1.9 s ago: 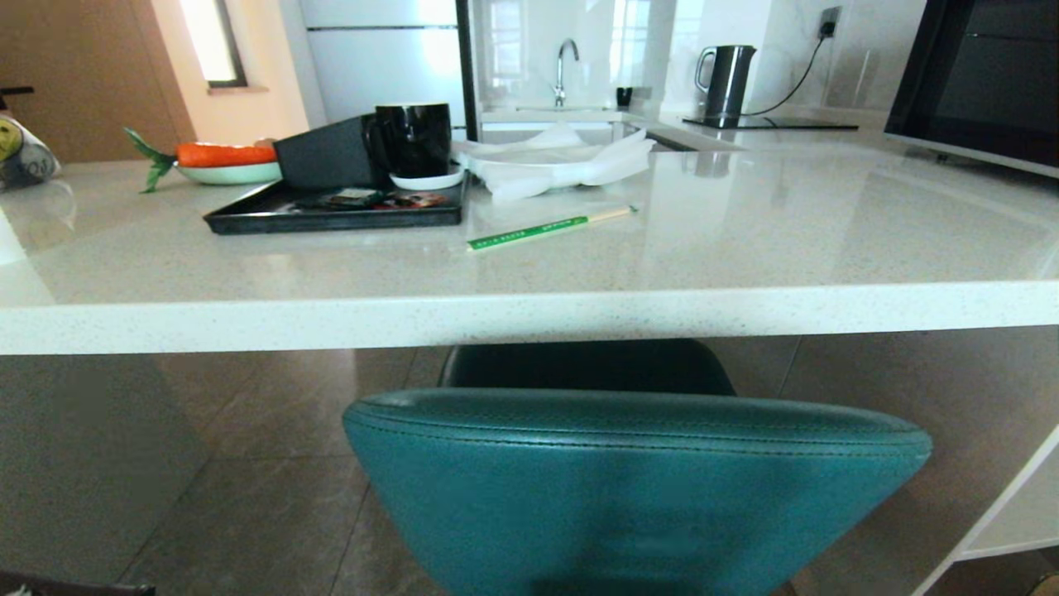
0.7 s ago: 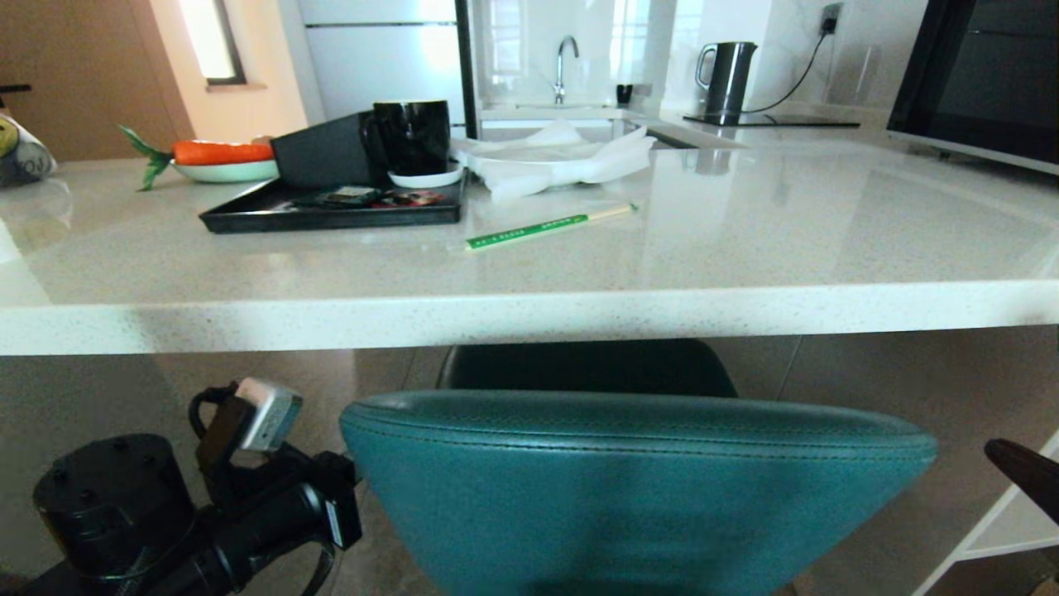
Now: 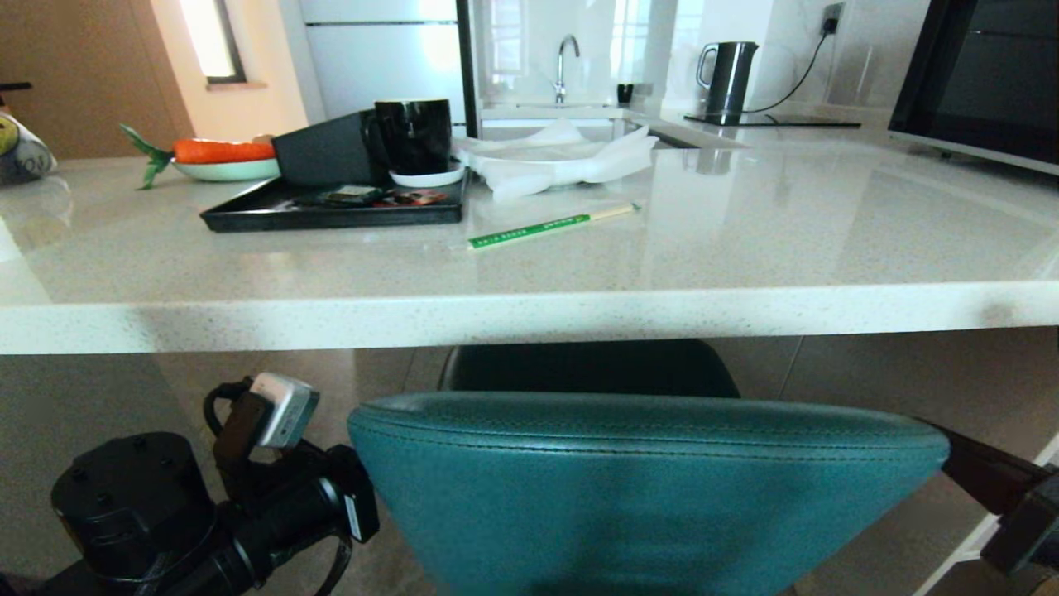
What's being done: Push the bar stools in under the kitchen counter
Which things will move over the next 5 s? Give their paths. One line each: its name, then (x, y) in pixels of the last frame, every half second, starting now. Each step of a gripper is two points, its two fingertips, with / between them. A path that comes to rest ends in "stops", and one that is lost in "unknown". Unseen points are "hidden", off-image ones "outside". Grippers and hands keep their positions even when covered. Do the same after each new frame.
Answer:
teal bar stool: (632, 485) (641, 488) (639, 483) (636, 478) (607, 457) (585, 429) (576, 417) stops
dark gray bar stool: hidden hidden hidden (33, 579) (69, 548) (108, 516) (132, 500) stops
robot's left gripper: (409, 417)/(412, 418) (416, 424)/(418, 425) (415, 422)/(418, 424) (414, 423)/(416, 425) (412, 425)/(414, 426) (412, 423)/(414, 425) (403, 419)/(406, 420) (394, 388)/(396, 389) (387, 392)/(389, 393) (394, 387)/(397, 388) (396, 381)/(399, 381)
robot's right gripper: (912, 399)/(914, 398) (860, 421)/(862, 420) (843, 425)/(845, 424) (841, 426)/(843, 425) (841, 426)/(843, 425) (841, 426)/(843, 425) (875, 413)/(878, 413) (883, 338)/(885, 337) (784, 329)/(785, 329) (736, 290)/(737, 289) (746, 277)/(747, 276)

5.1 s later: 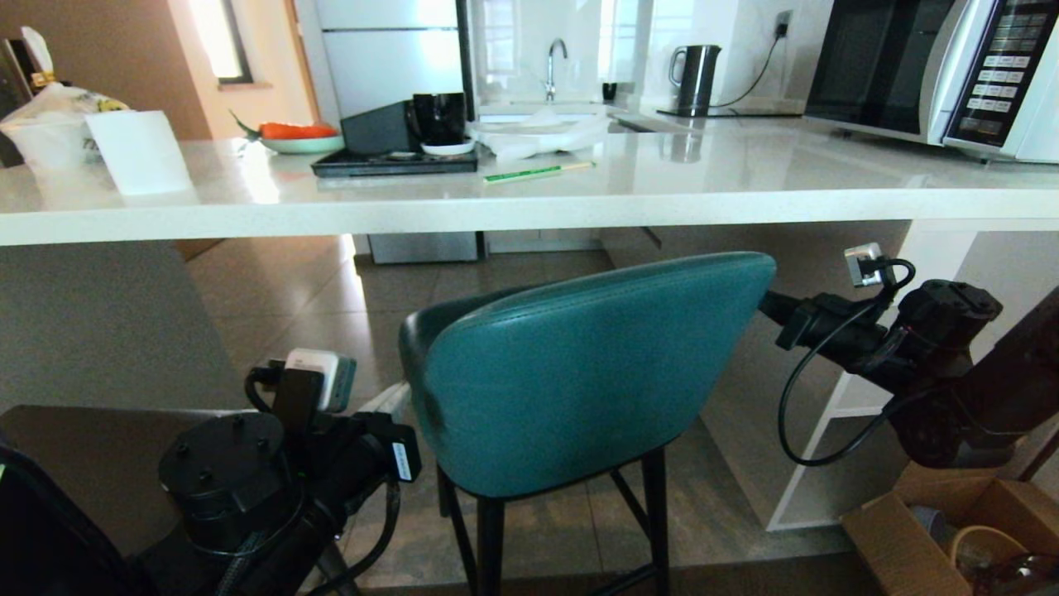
dark gray bar stool: (132, 500) (132, 500) (132, 500) (132, 500) (132, 500) (136, 493) (142, 482) (151, 465) (152, 462) (158, 452) (165, 440)
robot's left gripper: (399, 377)/(402, 378) (419, 371)/(422, 371) (425, 358)/(428, 359) (419, 348)/(422, 348) (427, 350)/(429, 350) stops
robot's right gripper: (744, 267)/(745, 267) (702, 271)/(703, 271) (699, 309)/(701, 309) (710, 329)/(711, 328) (709, 333)/(710, 333) (712, 336)/(714, 336) (715, 335)/(717, 334) (715, 333)/(717, 333) (719, 319)/(721, 319) stops

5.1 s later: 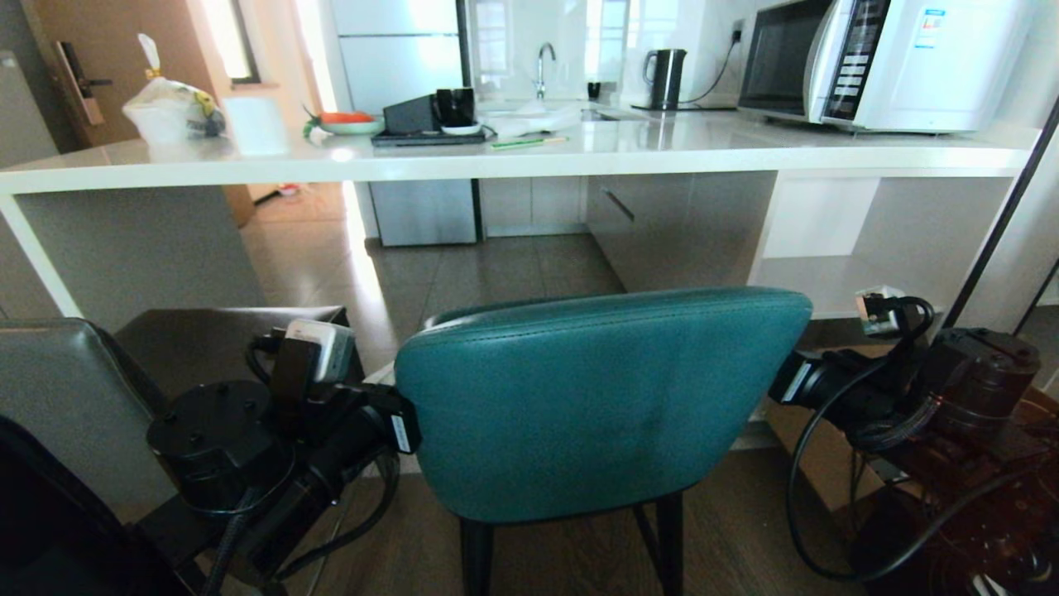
robot's left gripper: (432, 353)/(434, 353) (429, 349)/(432, 349) (419, 356)/(421, 356) (391, 356)/(393, 356) (386, 370)/(389, 370) (335, 351)/(338, 351) (231, 345)/(234, 345) (15, 381)/(20, 381) outside outside outside
robot's right gripper: (718, 315)/(720, 315) (721, 330)/(723, 330) (719, 331)/(720, 330) (745, 331)/(746, 331) (768, 335)/(770, 335) (798, 333)/(800, 333) (886, 350)/(888, 350) outside outside outside outside

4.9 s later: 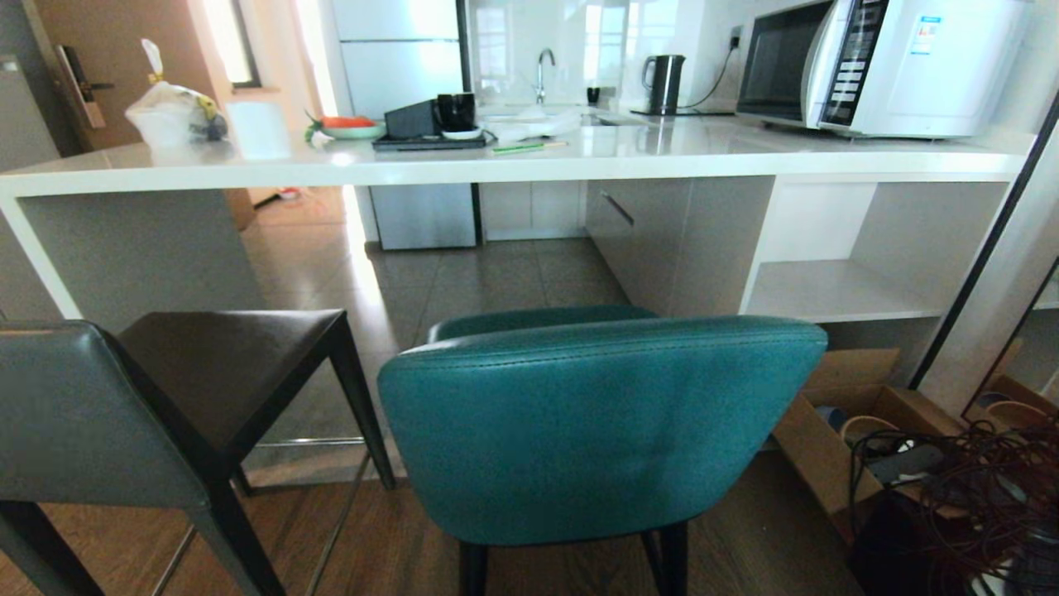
teal bar stool: (589, 450) (589, 450) (589, 450) (589, 450) (589, 450) (589, 450) (589, 450) (589, 450) (586, 444) (600, 434) (638, 427)
dark gray bar stool: (165, 439) (165, 439) (165, 439) (165, 439) (165, 439) (165, 439) (165, 439) (165, 439) (170, 435) (182, 429) (198, 425)

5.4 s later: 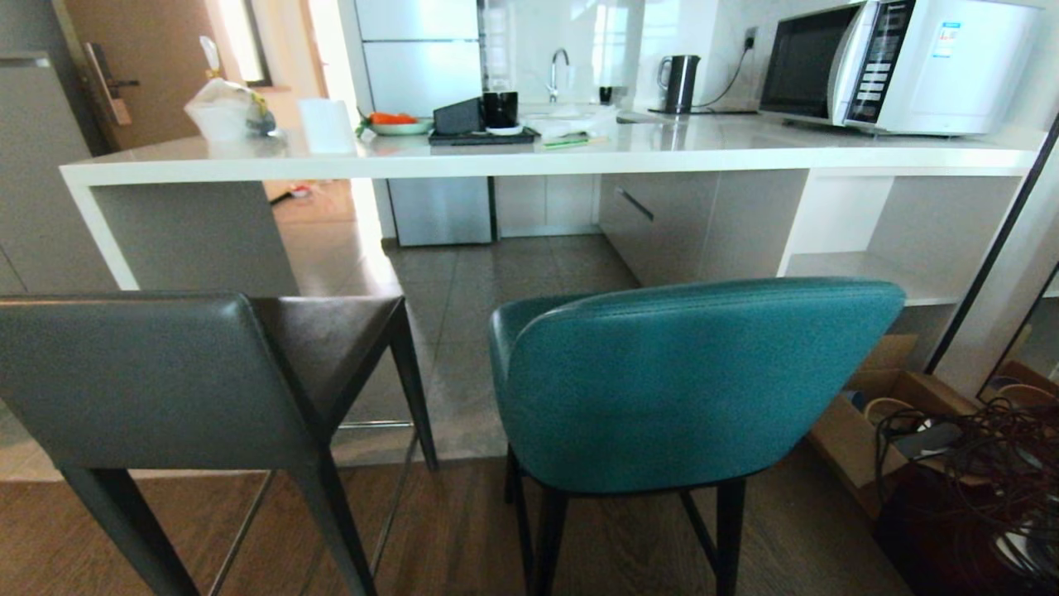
teal bar stool: (668, 422) (737, 422) (801, 422) (837, 423) (874, 425) (905, 426) (914, 430) (935, 454) (960, 470) stops
dark gray bar stool: (212, 422) (252, 424) (306, 424) (382, 424) (459, 424) (523, 425) (539, 430) (544, 455) (551, 487) stops
robot's left gripper: outside outside outside outside outside outside outside outside outside outside (68, 503)/(72, 503)

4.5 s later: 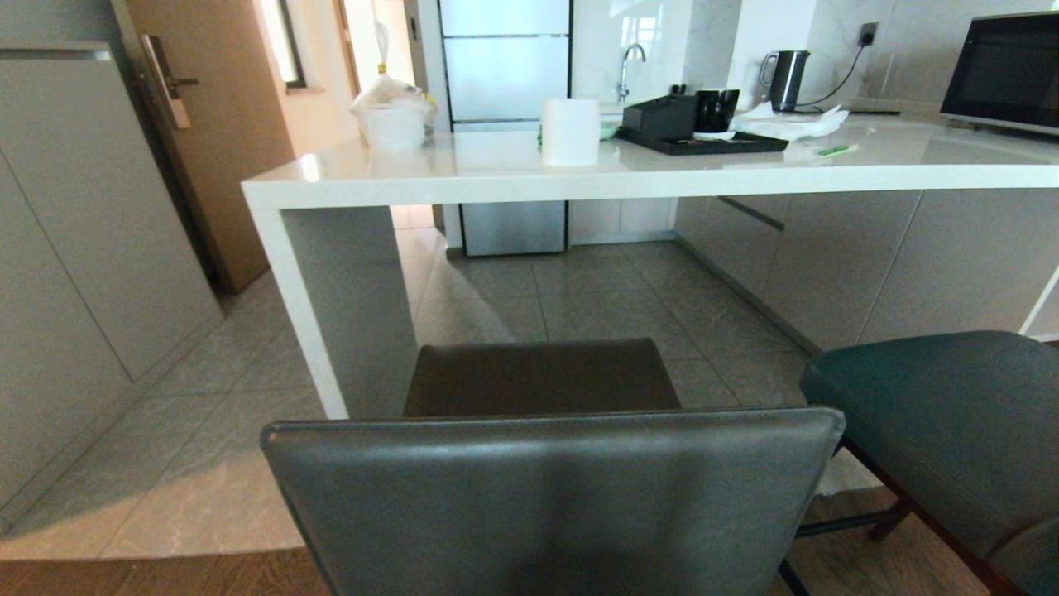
robot's left gripper: outside (82, 492)/(86, 492) (228, 415)/(231, 416) (322, 402)/(324, 403) (334, 418)/(337, 419) (268, 401)/(271, 402) (265, 420)/(268, 420) (302, 401)/(305, 402) (321, 406)/(323, 407) (333, 404)/(336, 404) (353, 393)/(356, 393)
robot's right gripper: outside outside (941, 399)/(944, 399) (869, 366)/(872, 365) (819, 371)/(821, 371) (833, 393)/(836, 393) (809, 376)/(812, 376) (786, 372)/(789, 371) (733, 376)/(736, 375) (717, 357)/(720, 357) (722, 348)/(725, 347)

